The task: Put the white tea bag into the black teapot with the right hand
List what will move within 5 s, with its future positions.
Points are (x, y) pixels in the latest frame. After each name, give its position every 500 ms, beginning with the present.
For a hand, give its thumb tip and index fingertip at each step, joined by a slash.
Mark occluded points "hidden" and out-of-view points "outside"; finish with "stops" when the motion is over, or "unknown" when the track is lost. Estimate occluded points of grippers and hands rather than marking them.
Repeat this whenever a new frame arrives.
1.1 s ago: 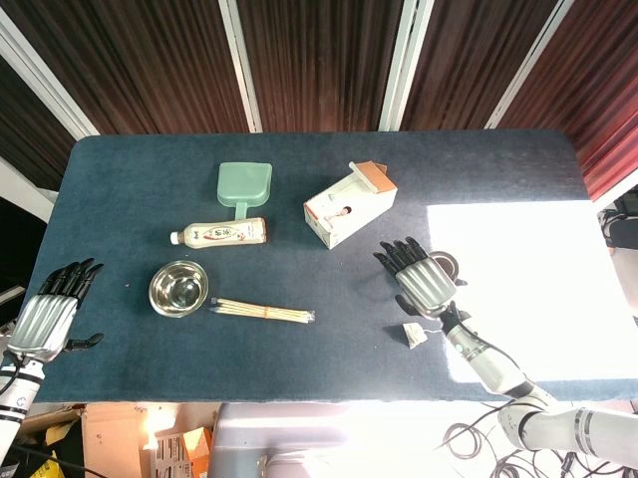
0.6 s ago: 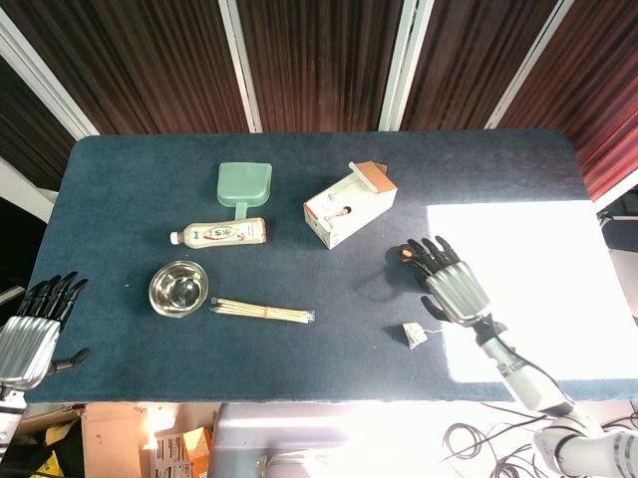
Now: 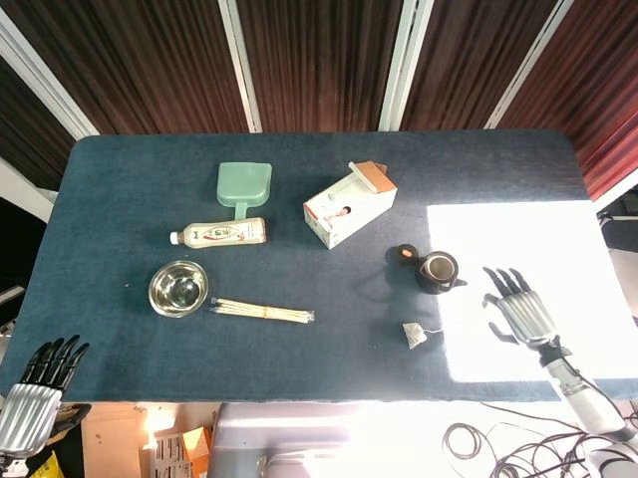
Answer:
white tea bag: (415, 335) (415, 335) (415, 335) (415, 335) (415, 335) (420, 331) (428, 315) (411, 293) (439, 272) (428, 274) (437, 260)
left robot hand: (91, 406)/(89, 345) (85, 405)/(84, 343) (83, 406)/(81, 343) (83, 406)/(80, 343) (83, 405)/(78, 342) (81, 405)/(76, 341) (79, 404)/(73, 340) (74, 401)/(68, 337) (74, 398)/(68, 333) stops
right robot hand: (489, 323)/(483, 268) (473, 330)/(469, 313) (468, 329)/(464, 315) (464, 331)/(463, 319) (464, 329)/(465, 322) (462, 316)/(465, 312) (455, 287)/(459, 282) (453, 258)/(458, 254) (454, 242)/(459, 239) (462, 237)/(467, 234) (466, 237)/(471, 235)

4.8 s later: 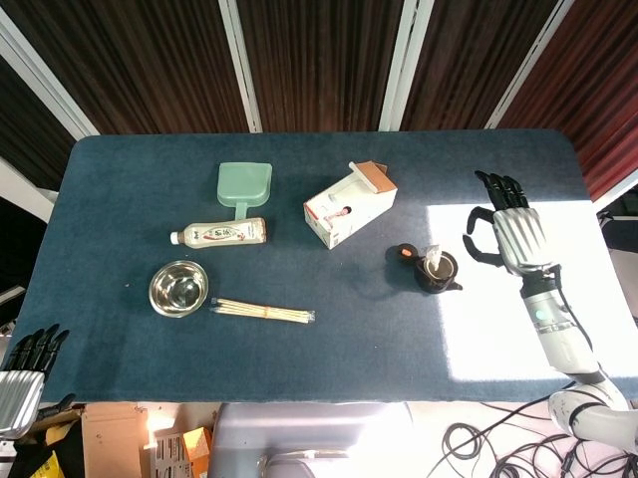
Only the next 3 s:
white tea bag: (434, 256) (442, 266) (438, 269) stops
left robot hand: (74, 395)/(69, 331) (74, 395)/(68, 331) (72, 396)/(65, 332) (71, 397)/(65, 333) (73, 395)/(67, 332) (65, 390)/(50, 326) (81, 389)/(67, 325)
right robot hand: (464, 236)/(469, 233) (470, 239)/(474, 237) (473, 248)/(477, 245) (496, 262)/(499, 259) (499, 272)/(495, 243) (478, 281)/(472, 243) (512, 341)/(508, 289)

